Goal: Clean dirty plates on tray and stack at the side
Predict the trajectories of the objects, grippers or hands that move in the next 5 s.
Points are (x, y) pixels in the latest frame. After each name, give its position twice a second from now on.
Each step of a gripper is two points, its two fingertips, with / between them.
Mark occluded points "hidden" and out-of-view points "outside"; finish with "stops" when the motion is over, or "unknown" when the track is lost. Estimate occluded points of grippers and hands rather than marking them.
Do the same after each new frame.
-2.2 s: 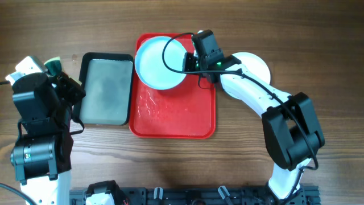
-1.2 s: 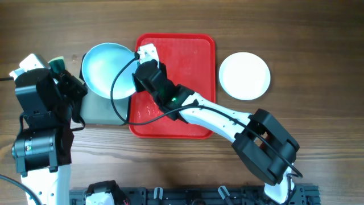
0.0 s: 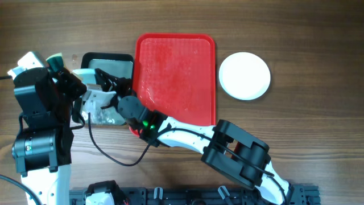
light blue plate: (94, 77) (94, 83) (121, 55) (192, 51) (233, 62) (244, 71) (244, 73) (244, 75) stops
green and yellow sponge: (56, 65) (56, 65) (58, 64) (83, 72) (101, 79) (105, 79) (107, 79) (108, 78) (110, 79) (111, 80) (112, 81)
robot's left gripper: (64, 72)/(64, 72) (64, 72)/(64, 72) (66, 71)/(66, 71) (87, 72)/(87, 72) (102, 80)/(103, 79) (104, 80)/(104, 80) (110, 77)/(111, 77) (110, 77)/(110, 76) (110, 77)/(111, 77) (109, 75)/(110, 75) (113, 80)/(114, 80)
robot's right gripper: (97, 70)/(97, 70) (113, 70)/(113, 70) (153, 45)/(153, 45) (226, 45)/(226, 45) (266, 67)/(267, 67) (276, 74)/(276, 74) (272, 80)/(272, 80) (270, 80)/(270, 80) (261, 81)/(271, 85) (247, 67)/(268, 73) (245, 66)/(269, 73)

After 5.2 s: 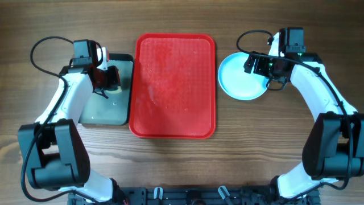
robot's left gripper: (113, 81)/(114, 80) (114, 83)/(115, 82) (111, 86)/(121, 84) (97, 55)/(123, 50) (92, 47)/(120, 43) stops
robot's right gripper: (245, 65)/(269, 72) (245, 64)/(269, 72) (245, 64)/(269, 72) (245, 64)/(269, 72) (245, 64)/(269, 72) (245, 64)/(269, 71) (247, 61)/(270, 68) (264, 36)/(292, 41) (277, 68)/(310, 67) (276, 94)/(308, 91) (257, 105)/(287, 101)

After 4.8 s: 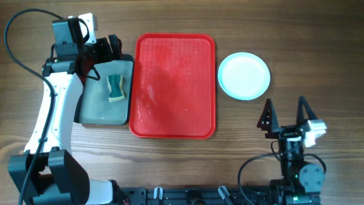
robot's left gripper: (93, 47)/(120, 43) (93, 47)/(120, 43) (93, 47)/(120, 43) (93, 47)/(120, 43) (93, 47)/(120, 43) (93, 47)/(120, 43) (93, 49)/(120, 45) (68, 38)/(103, 33) (57, 76)/(96, 71) (75, 122)/(109, 116) (82, 106)/(115, 106)
robot's right gripper: (269, 99)/(300, 97) (253, 108)/(284, 101) stops

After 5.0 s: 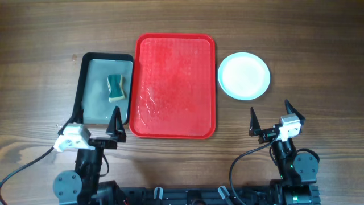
robot's left gripper: (82, 106)/(115, 106) (71, 99)/(109, 106) (78, 98)/(113, 103) (87, 99)/(119, 103) (98, 108)/(126, 107) (94, 109)/(122, 107) stops

